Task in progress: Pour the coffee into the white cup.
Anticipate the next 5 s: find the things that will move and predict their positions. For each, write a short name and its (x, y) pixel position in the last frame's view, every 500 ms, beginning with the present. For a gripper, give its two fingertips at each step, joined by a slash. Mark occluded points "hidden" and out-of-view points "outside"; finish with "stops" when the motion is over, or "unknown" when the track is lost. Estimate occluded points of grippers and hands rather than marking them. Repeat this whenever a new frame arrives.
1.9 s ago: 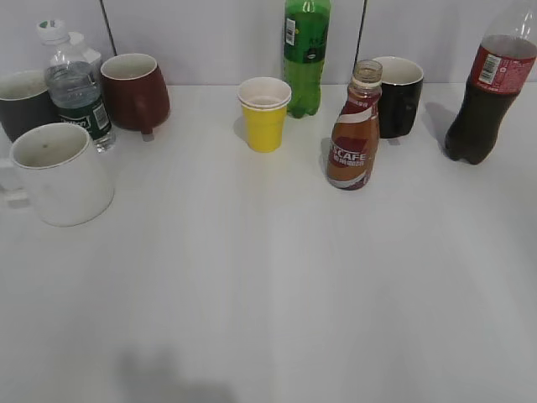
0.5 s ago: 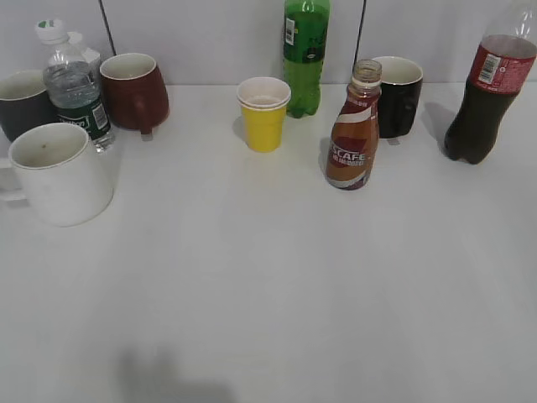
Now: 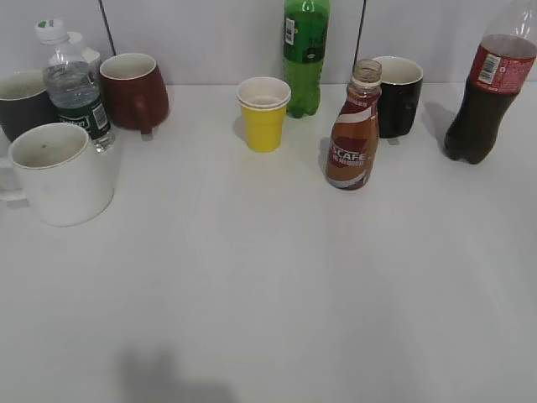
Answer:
white mug: (60, 174) (60, 174) (60, 174) (60, 174) (60, 173) (60, 172) (60, 171) (60, 170) (64, 170) (78, 165) (119, 159)
robot's left gripper: outside outside outside outside outside outside/(7, 174) outside/(16, 169) outside/(22, 161) (21, 152)/(26, 153) (46, 147)/(49, 148) (120, 119)/(123, 121)

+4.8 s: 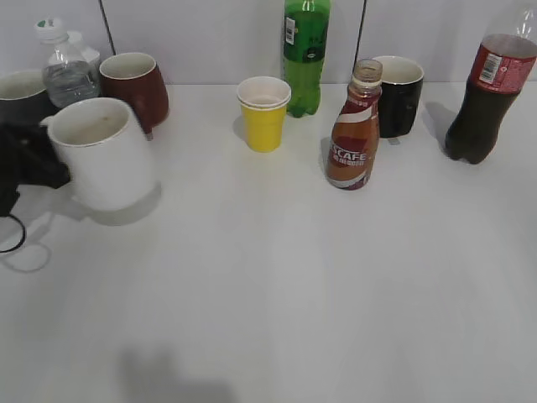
white mug: (102, 153) (156, 172) (159, 178) stops
robot's left gripper: (82, 123)/(86, 124) (154, 133)/(156, 134) stops
robot's right gripper: outside outside outside outside outside (462, 136)/(516, 121) (371, 160)/(412, 143) (338, 158)/(373, 141) (321, 152)/(352, 135) (323, 151)/(350, 136) (322, 146)/(349, 131)

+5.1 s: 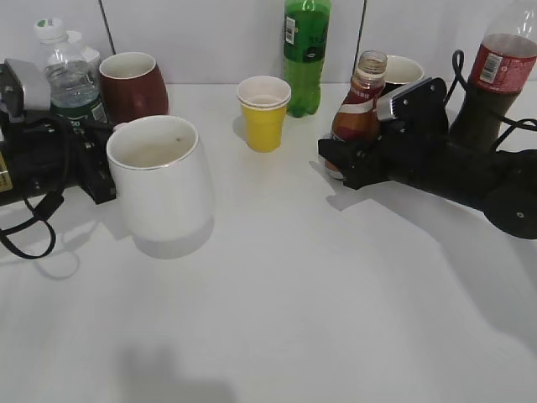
white mug: (159, 177) (171, 183) (223, 175) (281, 165) (326, 160) (326, 169) (326, 175) (326, 177) (326, 175) stops
brown Nescafe coffee bottle: (356, 121) (351, 108) (367, 79) (385, 47) (399, 26) (397, 35) (396, 41) stops
robot's left gripper: (158, 135)/(160, 137) (168, 138)/(170, 140) (229, 120)/(231, 122) (300, 114)/(302, 117) (317, 108)/(319, 110) (319, 113)/(321, 116) (321, 122)/(324, 125) (321, 122)/(324, 125) (324, 119)/(326, 123) stops
robot's right gripper: (322, 145)/(349, 130) (316, 143)/(342, 121) (345, 85)/(374, 49) (362, 56)/(391, 7) (367, 59)/(388, 1) (371, 60)/outside (374, 60)/outside stops

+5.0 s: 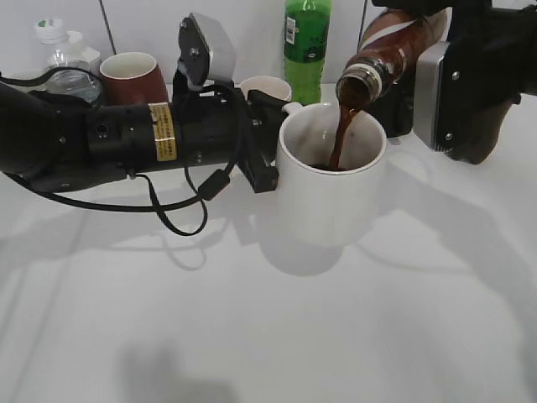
white mug: (327, 172) (327, 173) (327, 176) (327, 180) (327, 181) (327, 182) (327, 183) (327, 169) (302, 146) (234, 137) (151, 157)
brown Nescafe coffee bottle: (396, 44) (396, 44) (395, 42) (394, 39) (394, 39) (394, 39) (394, 39) (394, 29) (392, 17) (395, 15) (401, 1)
robot's left gripper: (325, 117)/(327, 120) (325, 118)/(327, 121) (325, 122)/(327, 125) (325, 123)/(327, 126) (325, 124)/(327, 127) (325, 124)/(327, 127) (325, 125)/(327, 128) (324, 120)/(326, 123) (309, 88)/(311, 90) (219, 96)/(222, 98) (122, 125)/(126, 126)
robot's right gripper: (377, 58)/(377, 1) (377, 56)/outside (374, 49)/outside (373, 46)/outside (373, 46)/outside (373, 45)/outside (373, 45)/outside (369, 46)/outside (344, 49)/outside (348, 49)/(380, 9) (360, 20)/outside

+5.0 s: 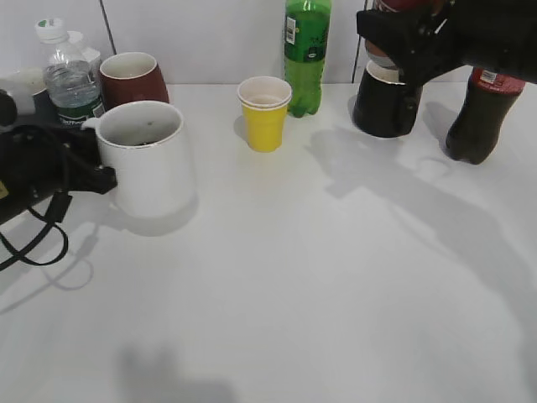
white mug: (144, 159) (125, 173) (130, 163) (127, 163) stops
brown Nescafe coffee bottle: (401, 0) (401, 0) (401, 0) (402, 0) (407, 0) (415, 9) (410, 60) (387, 133) (386, 140) stops
robot's left gripper: (116, 126)/(120, 127) (89, 148)/(93, 149) (93, 139)/(97, 140) (81, 148)/(96, 150) (60, 159)/(78, 162) (61, 171)/(84, 175) (45, 156)/(70, 161) (41, 120)/(66, 128) (46, 123)/(70, 131) (44, 146)/(68, 151) (8, 178)/(40, 175)
robot's right gripper: (360, 20)/outside (360, 19)/outside (360, 19)/outside (361, 19)/outside (373, 3)/outside (379, 13)/outside (369, 84)/(405, 71) (350, 163)/(381, 149) (348, 169)/(386, 154) (368, 189)/(409, 174) (426, 192)/(476, 181)

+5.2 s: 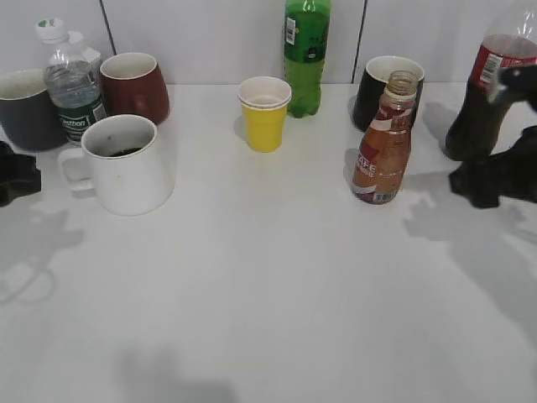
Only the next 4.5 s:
robot's left gripper: (6, 182)/(41, 178) outside/(0, 172) outside outside stops
robot's right gripper: (454, 182)/(508, 176) (498, 133)/outside outside outside stops

